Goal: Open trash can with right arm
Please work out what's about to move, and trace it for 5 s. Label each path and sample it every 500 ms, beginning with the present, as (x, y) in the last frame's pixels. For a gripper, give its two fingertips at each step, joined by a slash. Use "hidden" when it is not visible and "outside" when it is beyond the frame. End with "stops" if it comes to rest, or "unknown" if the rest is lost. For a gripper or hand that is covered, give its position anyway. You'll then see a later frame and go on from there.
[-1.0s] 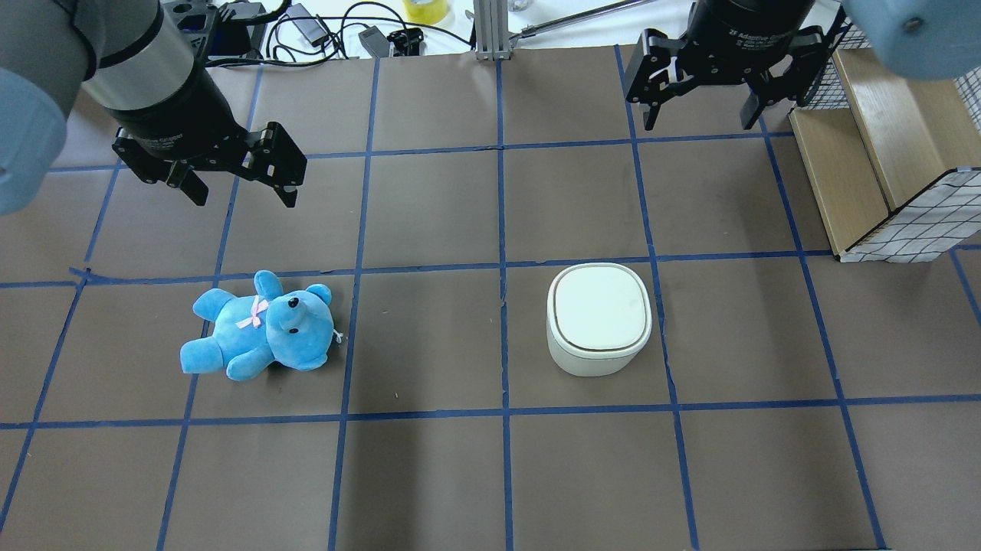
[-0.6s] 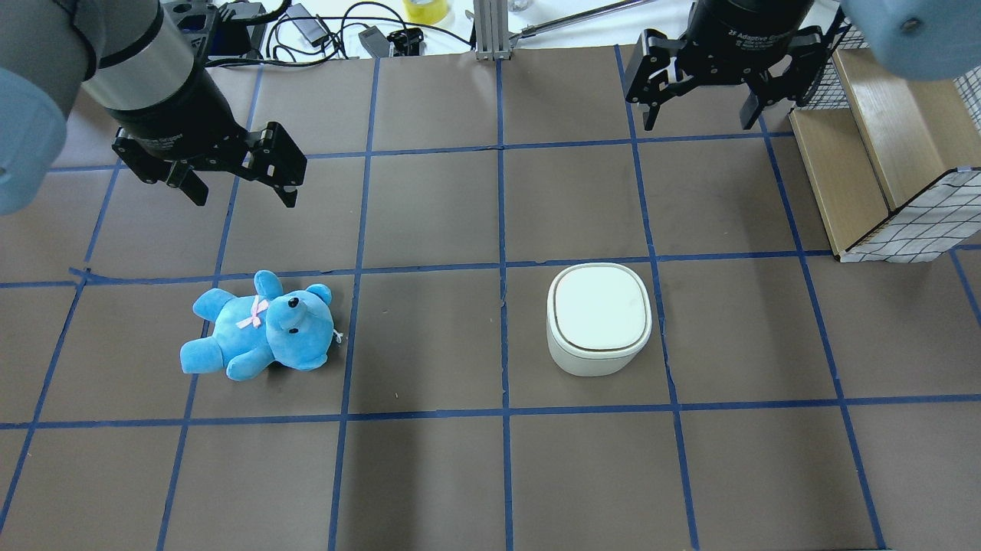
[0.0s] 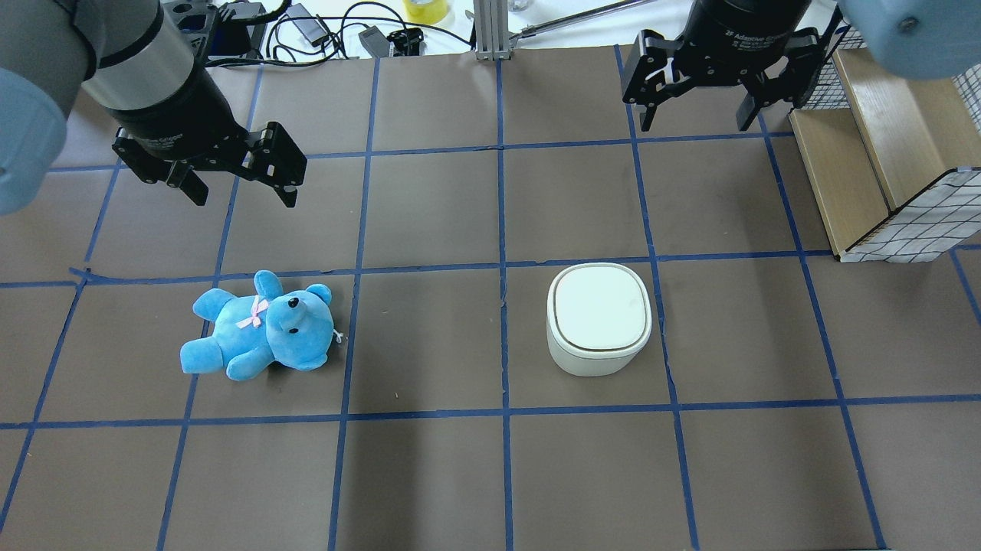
robot's right gripper: (649, 123)/(740, 123) (648, 124)/(738, 124) (659, 137)/(716, 137) (655, 203)/(655, 203) (630, 251)/(630, 251) (627, 286)/(627, 286) (626, 301)/(626, 301) (625, 280)/(625, 280) (611, 199)/(675, 196) (657, 142)/(748, 140) (663, 134)/(754, 131)

